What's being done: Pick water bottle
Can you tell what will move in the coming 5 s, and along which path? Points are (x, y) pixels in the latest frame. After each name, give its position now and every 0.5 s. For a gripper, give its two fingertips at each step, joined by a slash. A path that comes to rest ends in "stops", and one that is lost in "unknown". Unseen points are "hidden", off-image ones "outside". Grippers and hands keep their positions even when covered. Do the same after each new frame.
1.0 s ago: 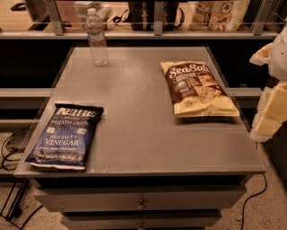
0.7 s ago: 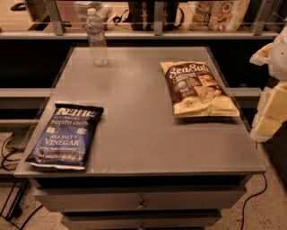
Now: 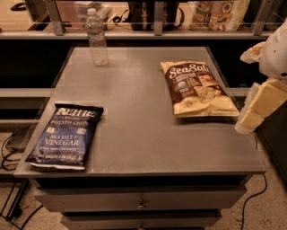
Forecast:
robot gripper: (241, 129)/(242, 58) (216, 115)/(221, 52) (208, 109)/(214, 49) (193, 97)/(207, 41) (179, 81)/(197, 26) (160, 63)/(179, 13) (140, 54)/(156, 10) (135, 54)/(152, 12) (121, 53)/(142, 16) (107, 52)/(131, 22) (96, 51)/(121, 24)

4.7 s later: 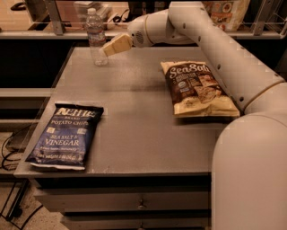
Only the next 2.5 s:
clear plastic water bottle: (97, 38) (97, 38) (97, 38) (98, 37) (100, 33) (103, 30)
robot gripper: (102, 52)/(127, 24) (93, 50)/(118, 24) (85, 48)/(109, 24) (81, 44)/(103, 24) (87, 37)/(102, 23) (93, 30)/(100, 22)

